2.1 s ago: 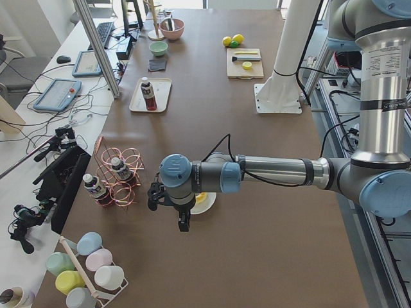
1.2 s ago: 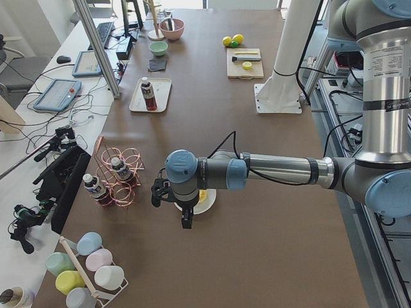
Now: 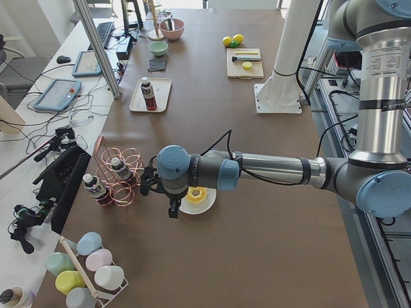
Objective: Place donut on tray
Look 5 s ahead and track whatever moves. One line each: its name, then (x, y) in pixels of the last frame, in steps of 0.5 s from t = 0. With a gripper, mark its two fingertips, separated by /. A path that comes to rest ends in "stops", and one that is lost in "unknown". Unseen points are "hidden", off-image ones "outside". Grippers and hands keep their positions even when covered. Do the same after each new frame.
yellow glazed donut: (196, 194) (196, 194) (196, 193) (195, 191) (196, 191) (196, 191) hidden hidden hidden hidden (206, 78)
round white plate: (195, 198) (195, 198) (195, 194) (195, 191) (195, 190) (196, 185) (197, 161) (198, 137) (199, 114) (201, 95) (203, 77)
robot's left gripper: (175, 211)/(180, 188) (169, 206)/(174, 184) (171, 222)/(177, 202) (180, 225)/(186, 207) (188, 219)/(190, 211) (189, 213)/(190, 211) (188, 191)/(189, 190) (188, 157)/(188, 156) (198, 133)/(198, 132) (202, 112)/(202, 111) (207, 89)/(207, 88)
robot's right gripper: (205, 2)/outside (205, 3)/outside (205, 3)/outside (204, 3)/outside (204, 3)/outside (204, 3)/outside (204, 3)/outside (202, 2)/outside (198, 1)/outside (197, 9)/(195, 4) (197, 25)/(197, 22)

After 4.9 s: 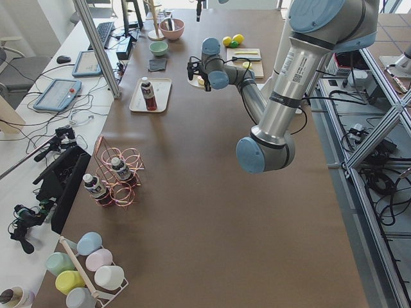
yellow glazed donut: (205, 80) (209, 71) (211, 65) (211, 64) (212, 63) (212, 63) (212, 62) (208, 62) (194, 62) (181, 62) (165, 71)
round white plate: (203, 78) (207, 70) (209, 64) (209, 64) (210, 63) (210, 62) (210, 62) (206, 62) (193, 62) (179, 62) (163, 72)
robot's left gripper: (206, 91)/(206, 91) (211, 79)/(211, 78) (213, 75)/(213, 74) (214, 73)/(214, 73) (214, 73)/(213, 73) (214, 73)/(214, 72) (214, 73)/(214, 72) (213, 74)/(213, 65) (205, 83)/(208, 67) (202, 101)/(206, 84) (200, 111)/(205, 94)
robot's right gripper: (197, 23)/(197, 20) (199, 36)/(201, 34) (205, 48)/(207, 46) (212, 54)/(213, 53) (214, 58)/(215, 56) (215, 57)/(215, 57) (215, 56)/(215, 56) (215, 56)/(215, 56) (209, 57)/(210, 56) (191, 58)/(191, 58) (170, 69)/(170, 69)

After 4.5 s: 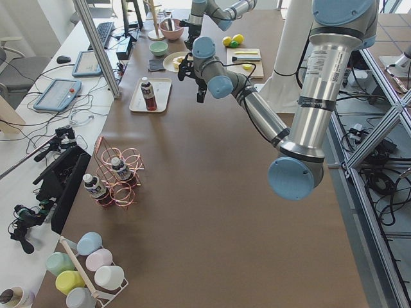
yellow glazed donut: (180, 62) (164, 72) (149, 81) (152, 86) (153, 90) stops
round white plate: (179, 62) (162, 72) (147, 82) (150, 87) (152, 90) stops
robot's left gripper: (201, 102)/(206, 86) (200, 112)/(205, 94) (200, 112)/(206, 95) (200, 112)/(206, 95) (200, 113)/(206, 95) (200, 114)/(205, 97) (191, 137)/(199, 120) (176, 176)/(186, 158) (171, 210)/(182, 189) (178, 233)/(187, 210) (180, 245)/(187, 221)
robot's right gripper: (190, 59)/(190, 58) (169, 69)/(169, 69) (162, 81)/(162, 81) (165, 87)/(165, 87) (165, 87)/(167, 87) (162, 80)/(171, 79) (167, 60)/(176, 58) (180, 34)/(185, 31) (191, 11)/(193, 5) (197, 4)/outside (198, 4)/outside

